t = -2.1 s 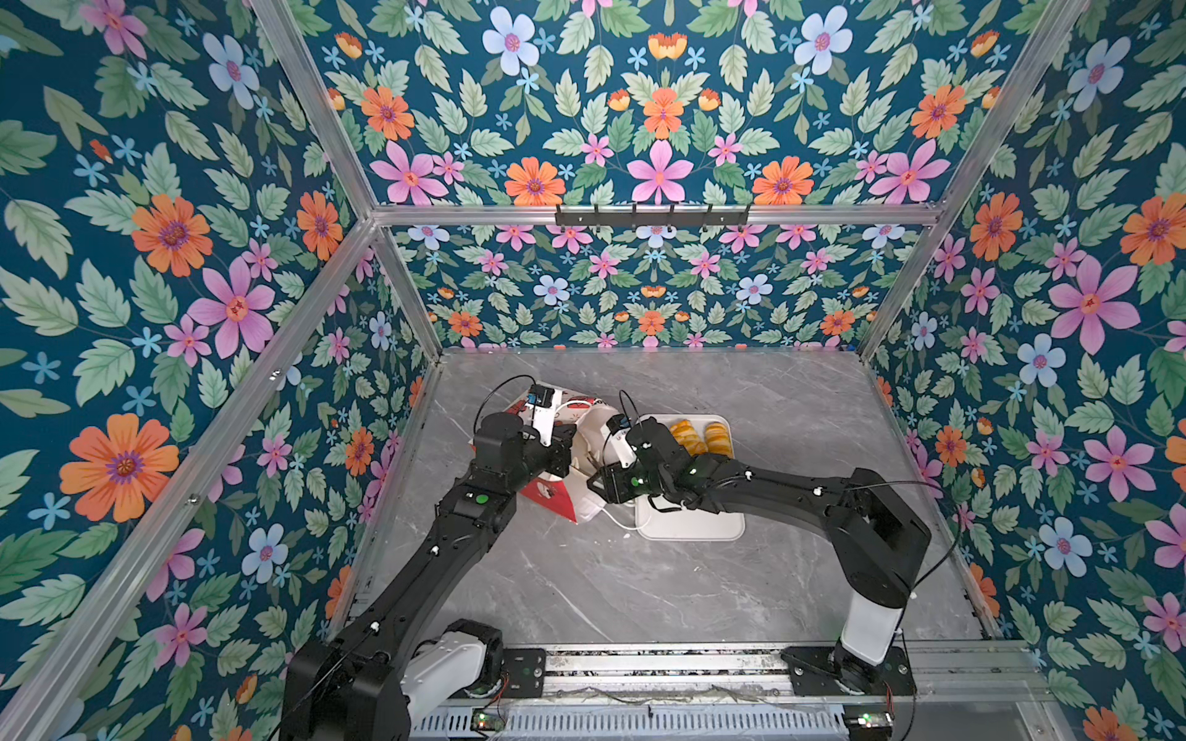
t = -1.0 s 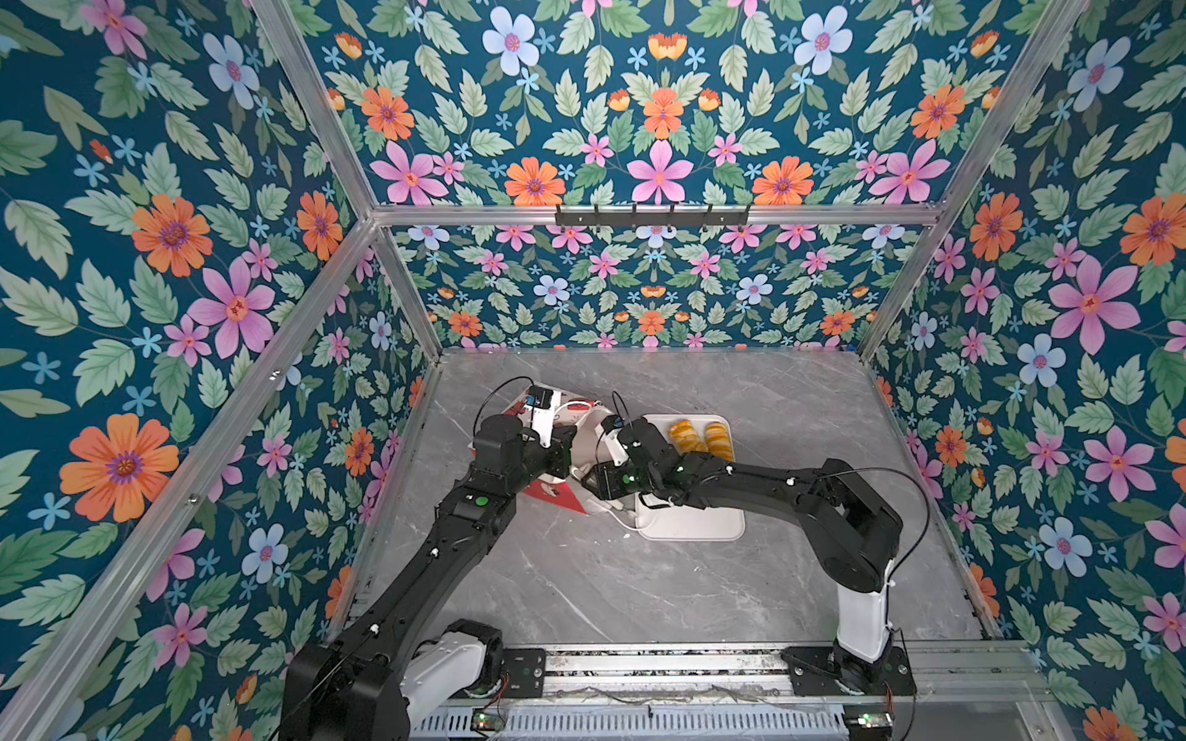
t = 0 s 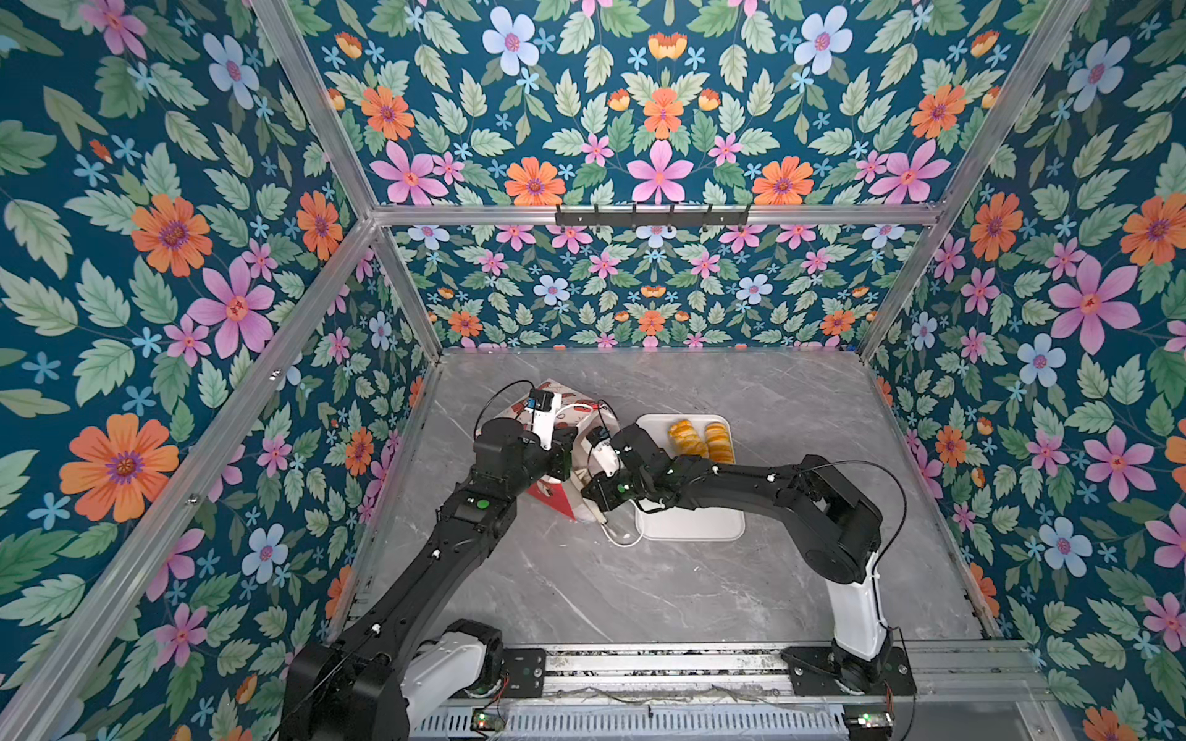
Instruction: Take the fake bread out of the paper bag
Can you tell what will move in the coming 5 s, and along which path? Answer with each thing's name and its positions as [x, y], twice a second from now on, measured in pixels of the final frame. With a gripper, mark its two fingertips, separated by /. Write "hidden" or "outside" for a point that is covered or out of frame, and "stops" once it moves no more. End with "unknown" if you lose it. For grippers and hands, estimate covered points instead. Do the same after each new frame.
robot's right gripper: [586, 491]/[588, 490] [592, 489]/[593, 488] [591, 493]/[593, 492] [599, 501]/[605, 496] [599, 507]/[622, 490] [601, 512]/[624, 500] [600, 516]/[622, 505] [599, 511]/[620, 503] [598, 508]/[611, 503] [614, 501]/[623, 496] [618, 510]/[627, 503]

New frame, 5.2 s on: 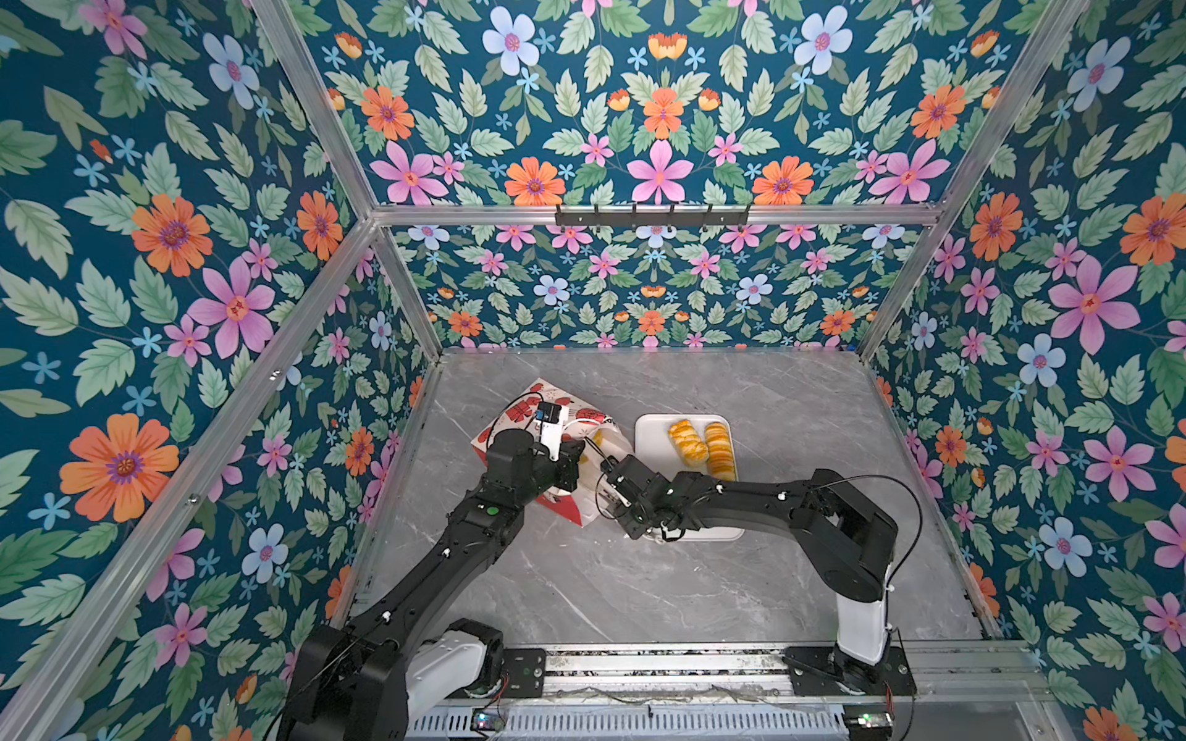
white-tipped tongs: [606, 495] [614, 498] [617, 501] [610, 502] [607, 504] [615, 510] [622, 515] [626, 519] stops
robot's right gripper: [623, 516]/[636, 505] [625, 509]/[648, 491] [625, 516]/[651, 493] [622, 517]/[645, 494] [638, 511]/[650, 500] [631, 522]/[647, 512] [630, 527]/[655, 509] [637, 541]/[664, 518] [634, 540]/[659, 517] stops

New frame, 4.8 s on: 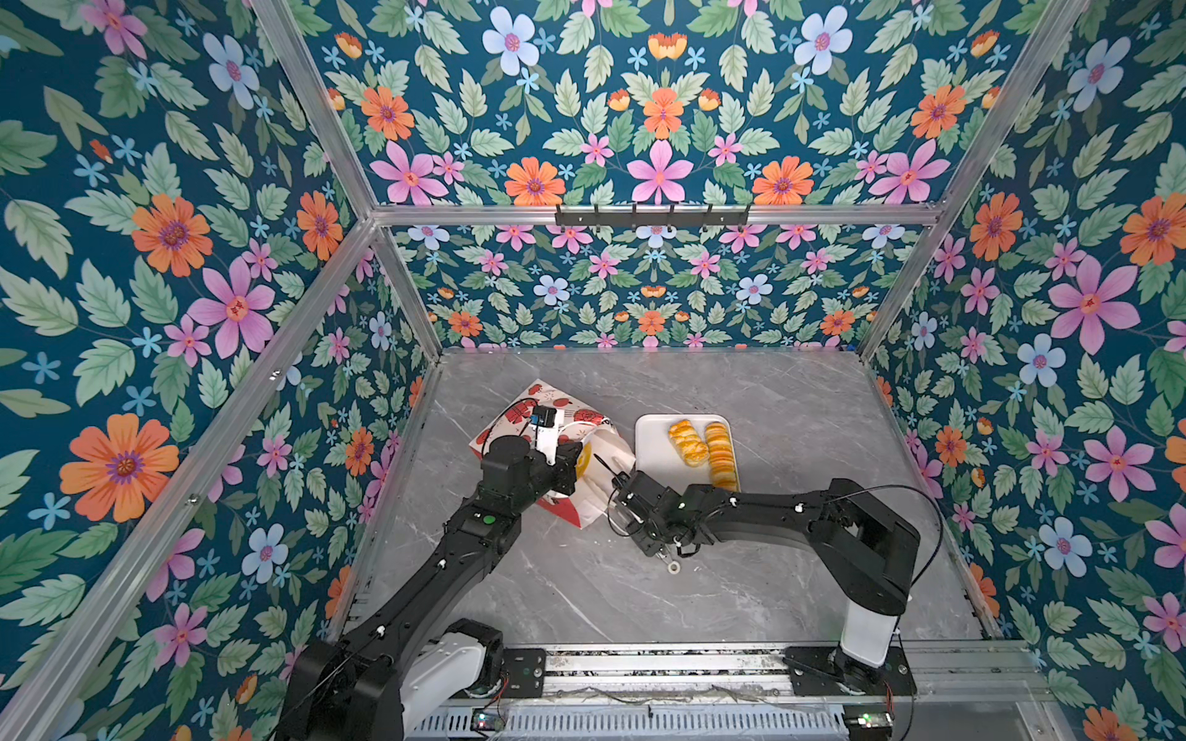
white-tipped tongs: [626, 519] [631, 516] [630, 514] [629, 509] [628, 503] [619, 499] [616, 497] [622, 498] [624, 503] stops
robot's right gripper: [637, 534]/[653, 519] [640, 531]/[653, 519] [632, 528]/[645, 518] [619, 531]/[633, 521] [623, 521]/[637, 512] [617, 516]/[633, 506] [614, 512]/[630, 502] [632, 508]/[649, 499] [623, 512]/[639, 502] [631, 535]/[644, 519] [628, 534]/[640, 516]

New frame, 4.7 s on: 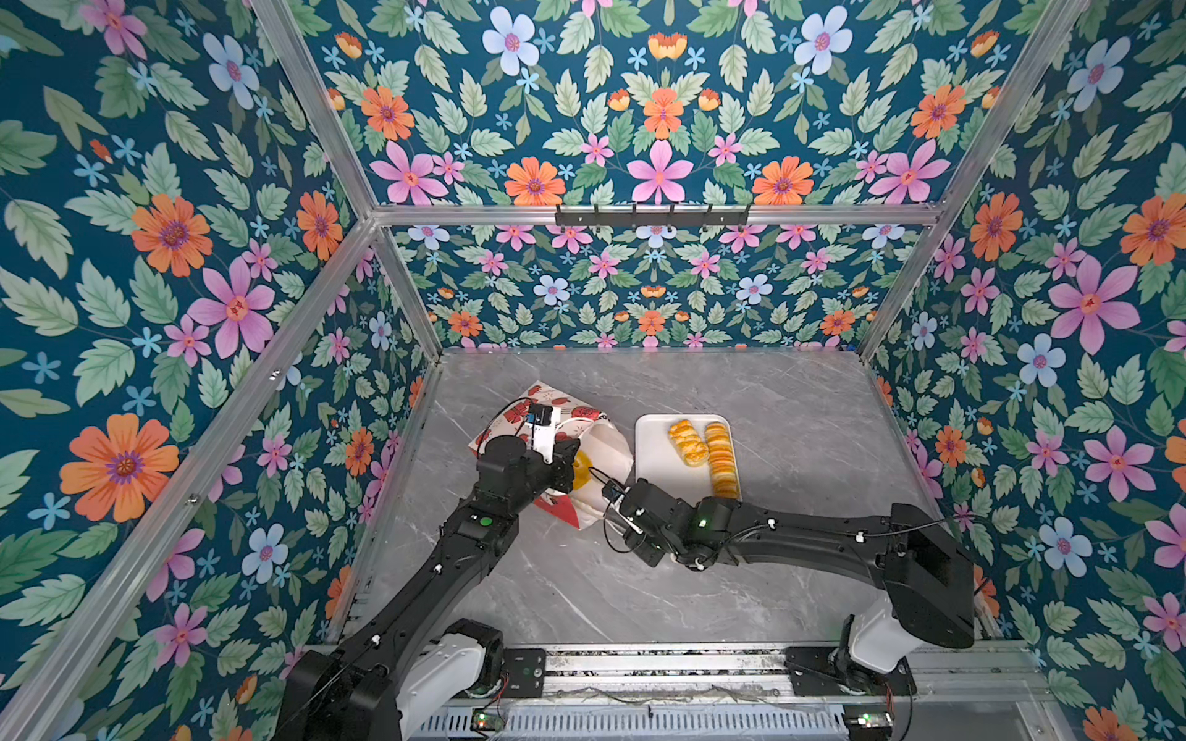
white-tipped tongs: [621, 508] [615, 508] [612, 506] [605, 504] [599, 502] [607, 503] [632, 502] [664, 500] [693, 507] [714, 522] [728, 530]
round ring-shaped bread: [576, 467] [576, 467] [576, 467] [576, 467] [573, 467] [575, 471] [590, 472] [616, 463] [649, 467] [675, 483] [684, 486]
robot's right gripper: [630, 534]/[643, 517] [630, 531]/[642, 513] [626, 526]/[637, 508] [620, 528]/[630, 509] [616, 518]/[624, 503] [624, 518]/[631, 505] [646, 517]/[654, 506] [672, 520]/[682, 514] [696, 523]/[706, 522] [714, 539]/[723, 543] [724, 546]/[736, 552]

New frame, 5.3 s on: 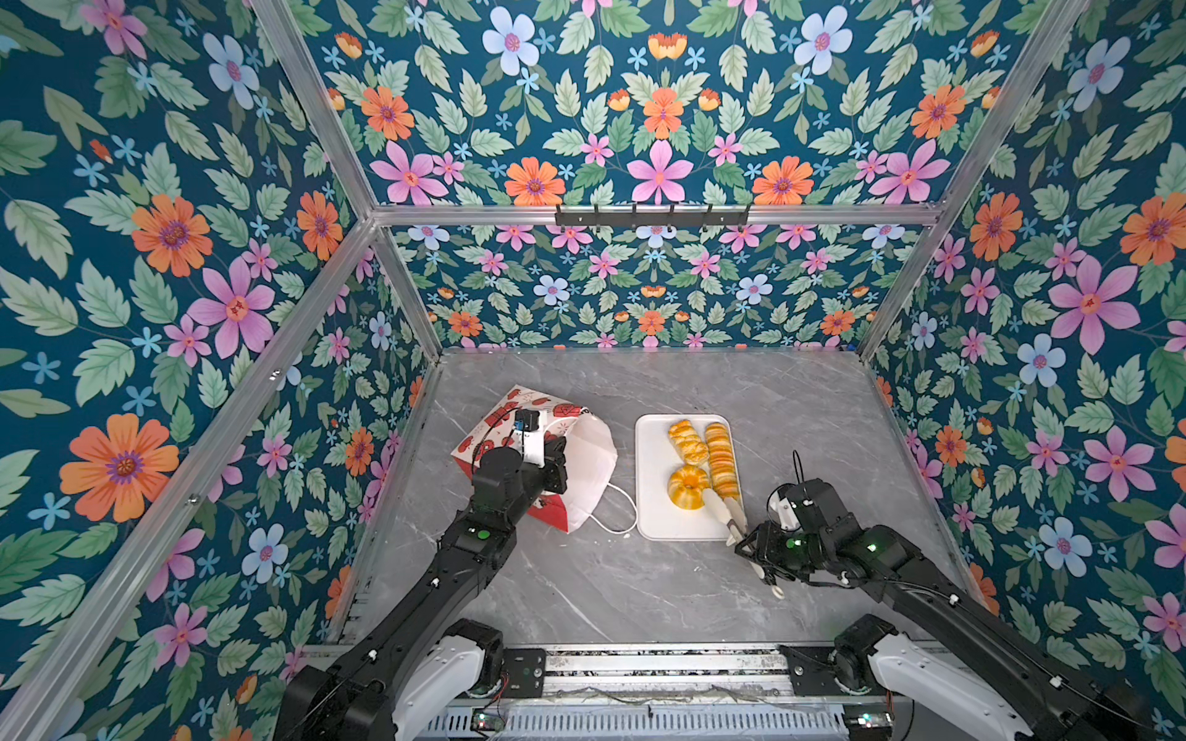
white-tipped tongs: [739, 535] [745, 525] [714, 508] [631, 493] [608, 479] [599, 472] [592, 471] [583, 472] [578, 471] stops
robot's right gripper: [735, 551]/[749, 559] [739, 540]/[753, 547] [711, 525]/[723, 528] [635, 509]/[645, 504] [606, 494]/[620, 488] [598, 479]/[616, 474] [593, 478]/[608, 478] [584, 478]/[598, 480] [583, 477]/[596, 480] [572, 471]/[583, 475] [575, 472]/[583, 474]

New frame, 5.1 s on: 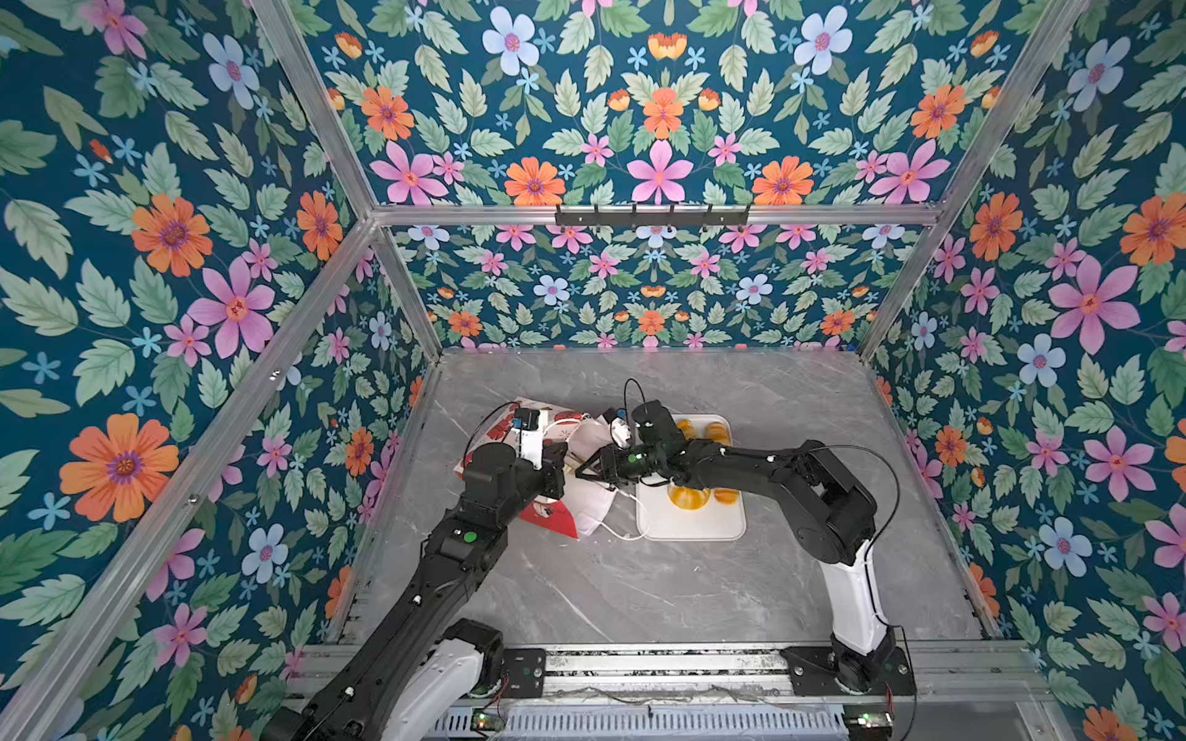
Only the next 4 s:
white-tipped tongs: [573, 469] [600, 475] [615, 480] [621, 486] [645, 483] [675, 475] [709, 465] [717, 459] [702, 451]
triangular bread: hidden hidden hidden [577, 453] [592, 446] [620, 438] [662, 431] [676, 437] [662, 445]
robot's right gripper: [577, 472]/[585, 474] [602, 480]/[610, 481] [620, 485]/[628, 485] [618, 498]/[626, 497] [647, 500]/[656, 498] [674, 494]/[684, 492] [713, 484]/[725, 481] [723, 476]/[736, 472] [701, 460]/[715, 456]

